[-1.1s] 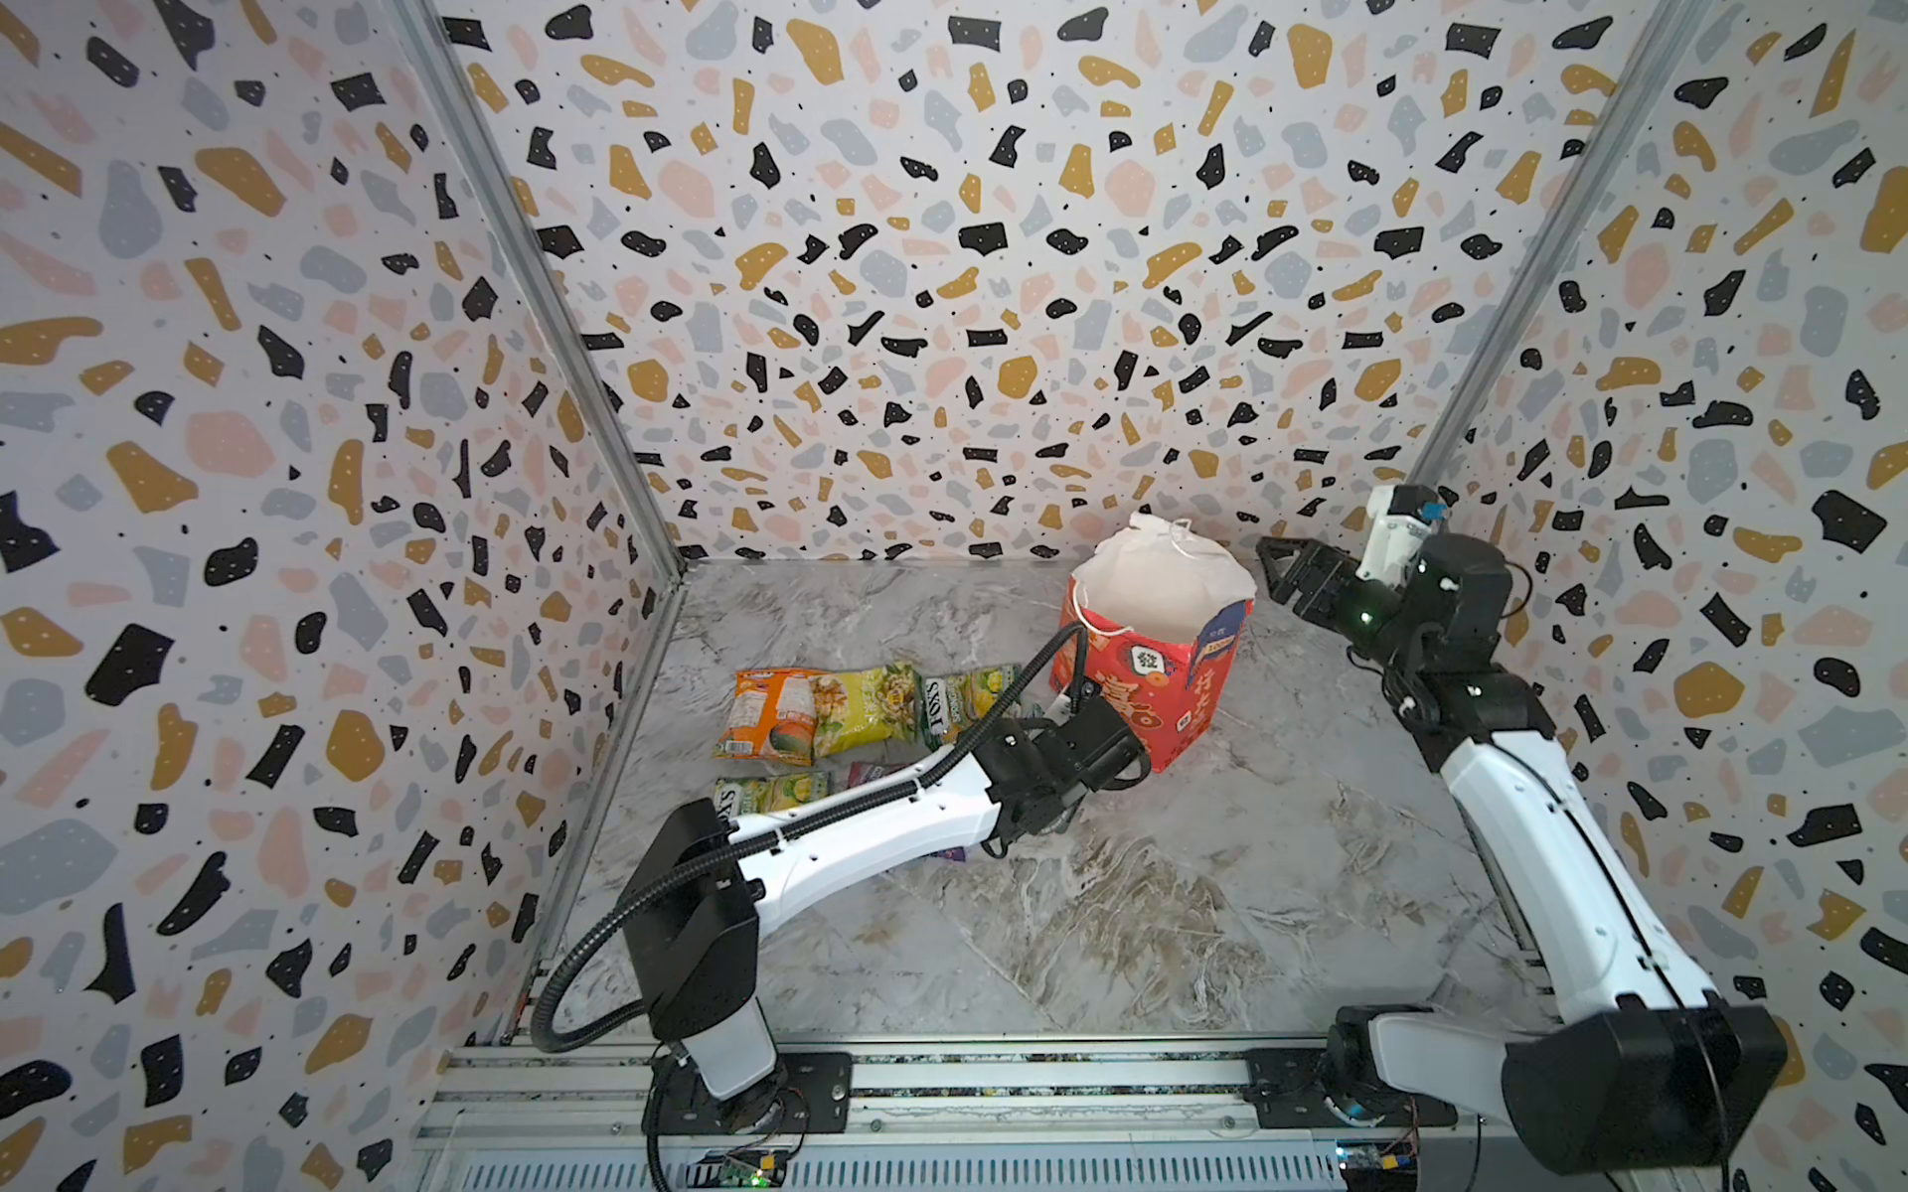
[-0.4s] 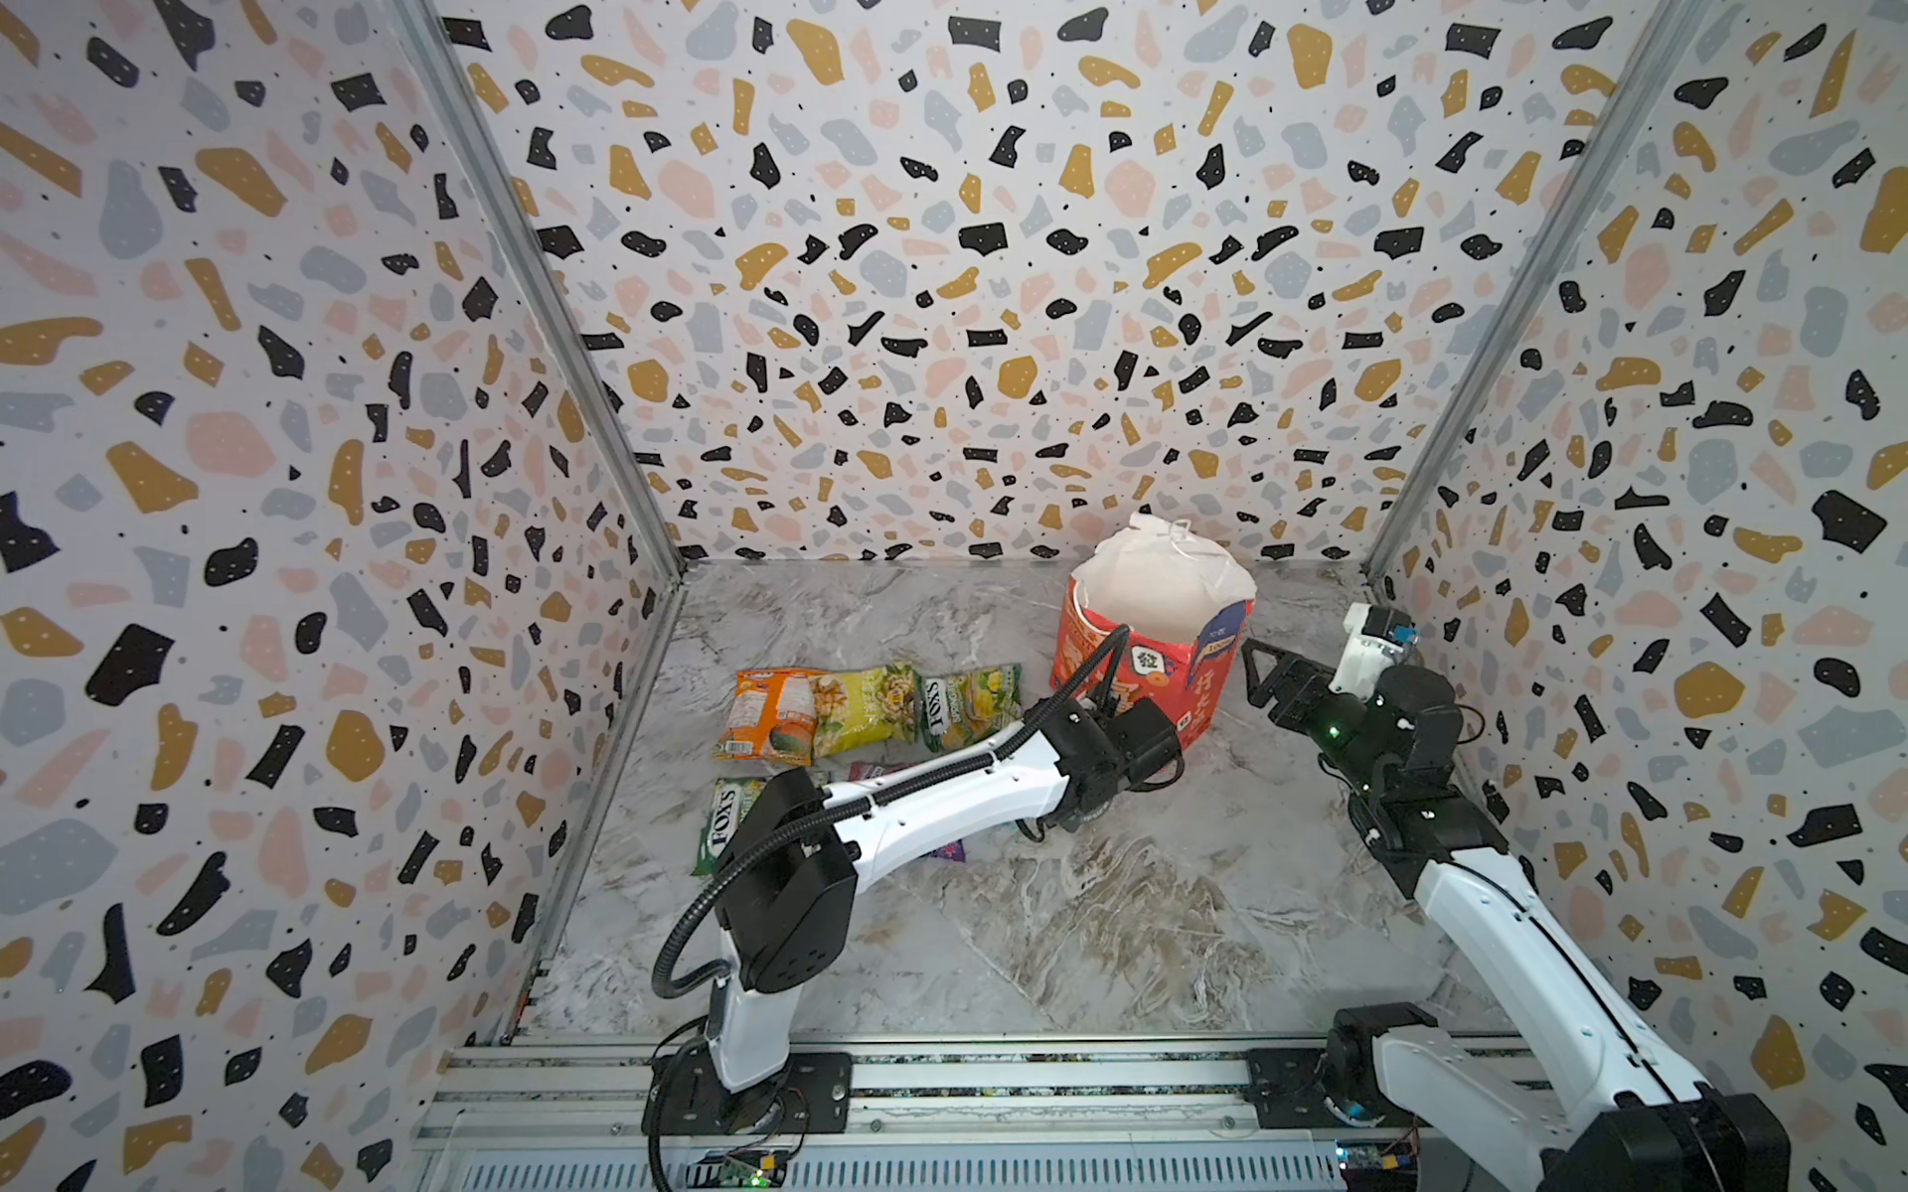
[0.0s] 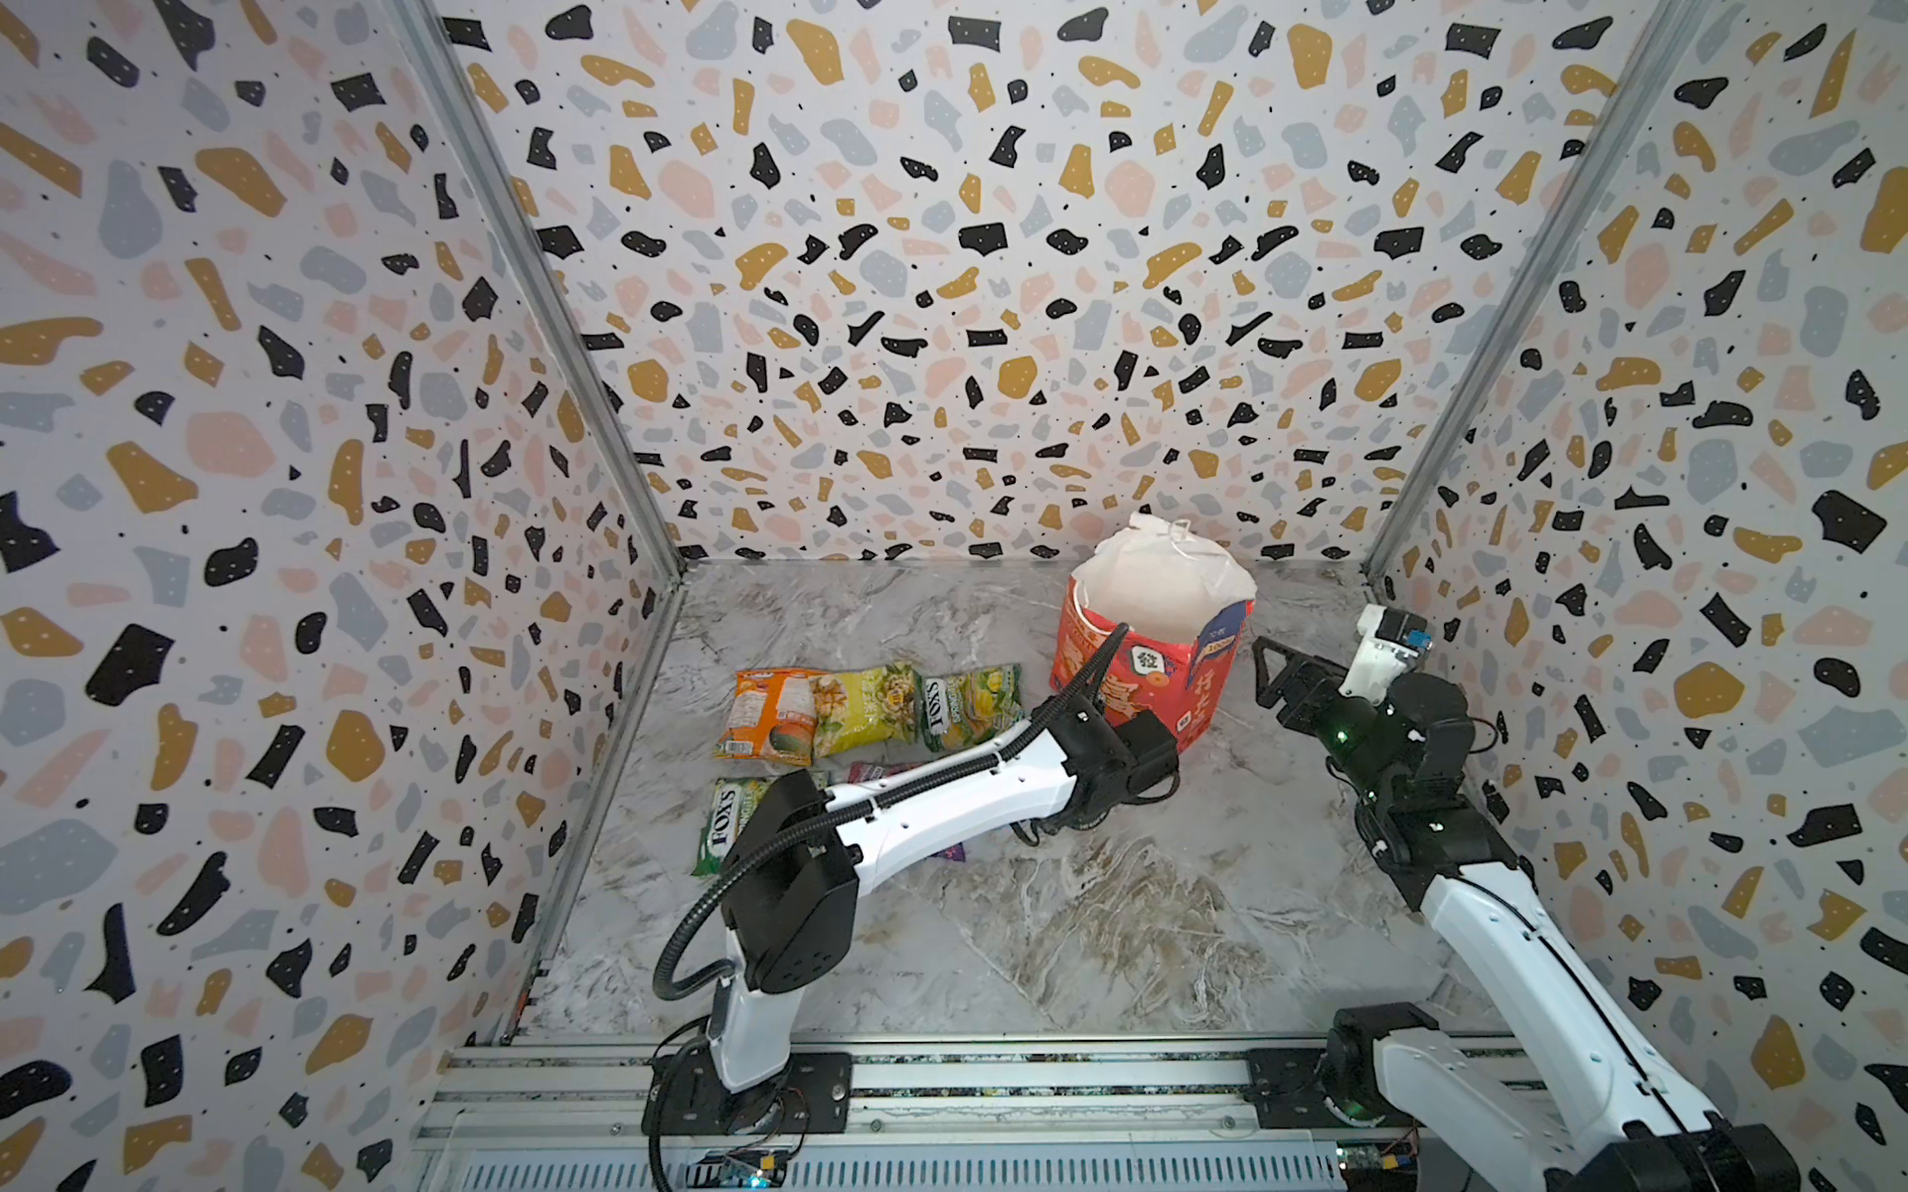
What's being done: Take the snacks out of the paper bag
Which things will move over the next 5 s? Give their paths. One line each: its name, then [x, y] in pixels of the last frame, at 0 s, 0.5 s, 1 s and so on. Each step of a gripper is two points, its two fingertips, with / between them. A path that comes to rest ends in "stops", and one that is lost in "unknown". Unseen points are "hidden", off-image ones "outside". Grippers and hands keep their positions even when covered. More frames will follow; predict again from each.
teal candy packet: hidden [1085, 805] [1075, 808] [1051, 808] [1031, 810] stops
robot's left gripper: [1001, 771]/[1002, 772] [1034, 797]/[1035, 798] [1076, 809]/[1077, 810] [1064, 791]/[1081, 795] [1027, 729]/[1055, 738] [1037, 737]/[1060, 753] [1003, 740]/[1025, 751] [970, 746]/[992, 754] [954, 693]/[990, 703] [876, 726]/[952, 745] [668, 812]/[750, 768]
robot's right gripper: [1257, 642]/[1308, 660] [1259, 641]/[1312, 657] [1261, 640]/[1315, 657] [1261, 640]/[1316, 657] [1260, 641]/[1316, 657] [1261, 646]/[1317, 661] [1260, 647]/[1315, 661] [1259, 647]/[1315, 662] [1239, 660]/[1292, 670] [1261, 704]/[1332, 714] [1268, 739]/[1351, 752]

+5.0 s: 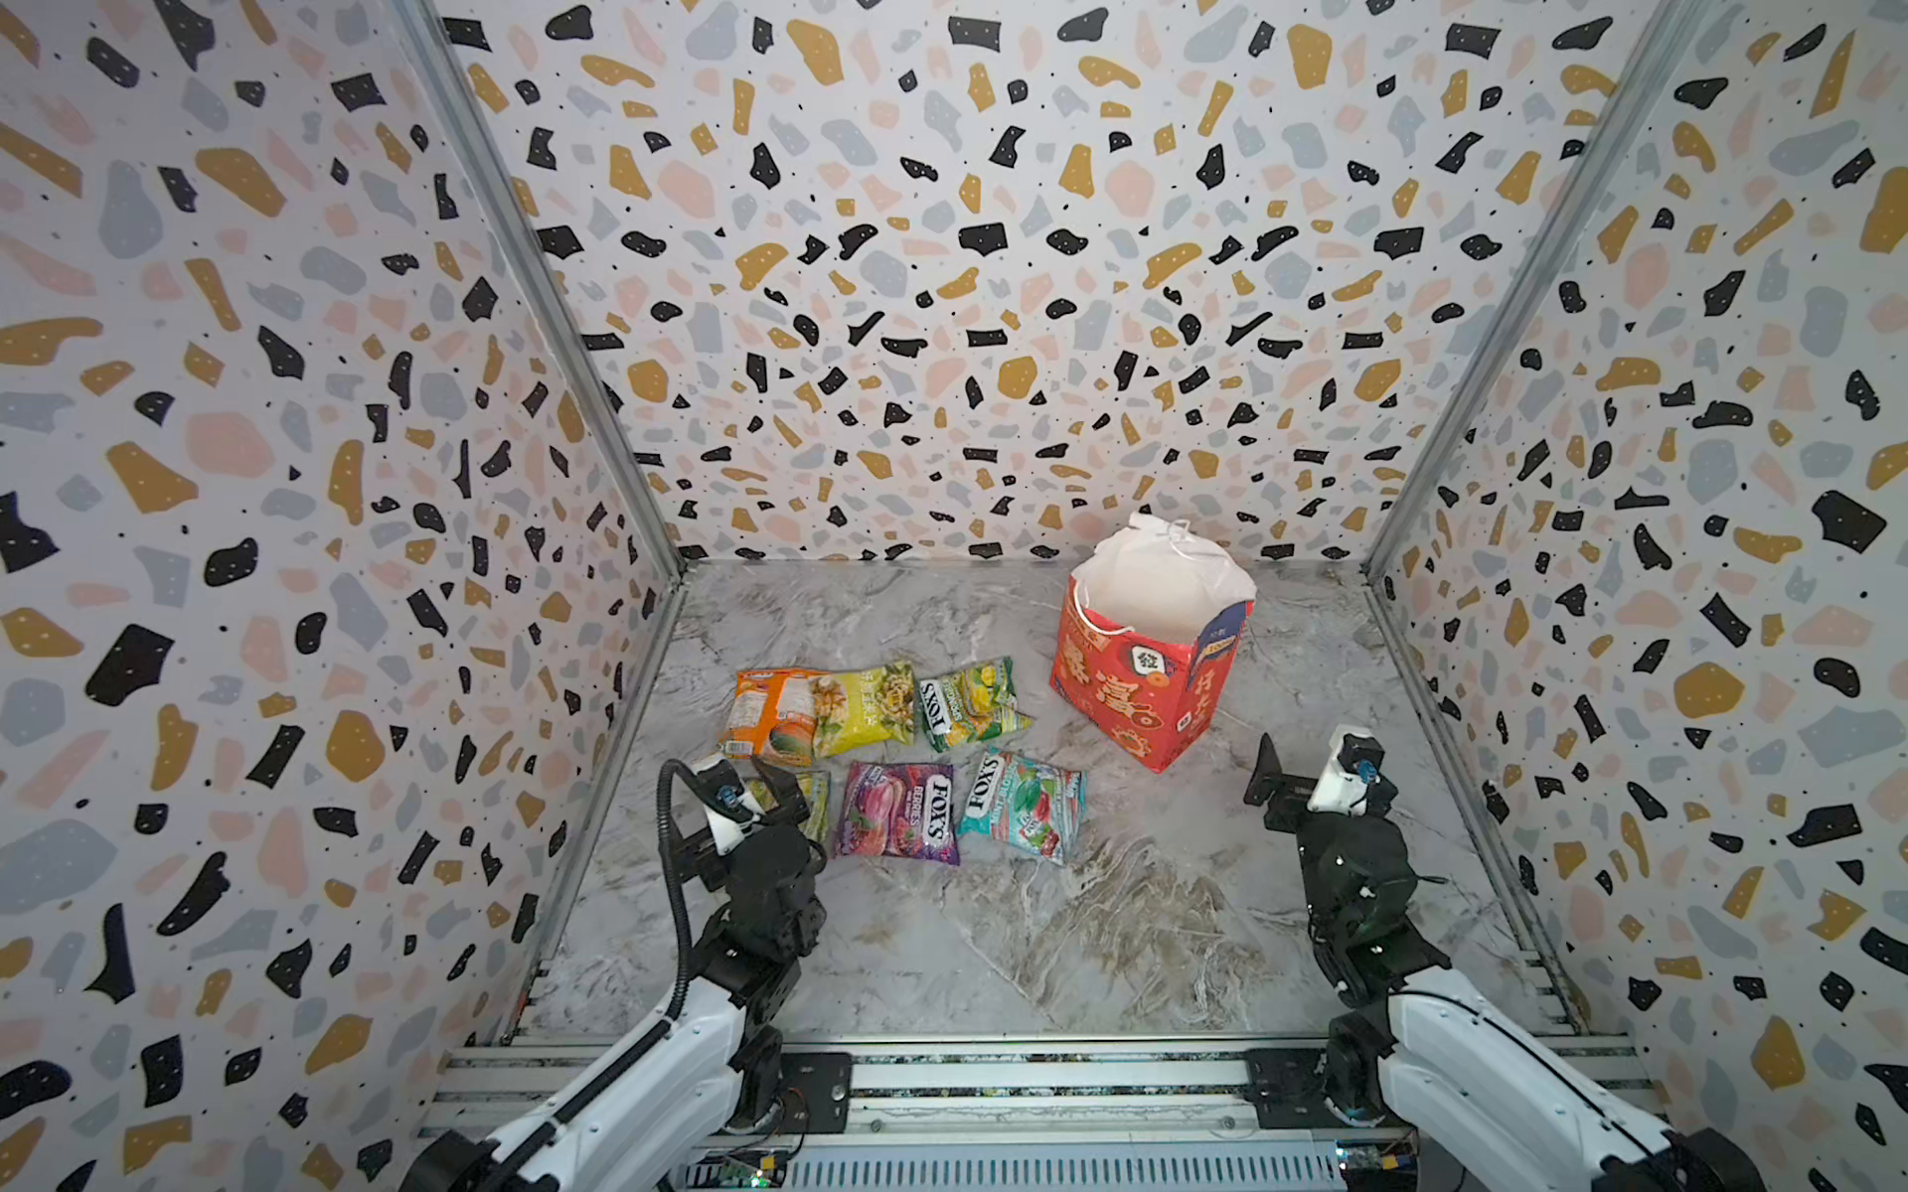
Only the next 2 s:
robot's left gripper: [670, 806]/[753, 762] [689, 800]/[768, 765] [712, 785]/[793, 760] [710, 763]/[790, 739] [715, 764]/[794, 741]

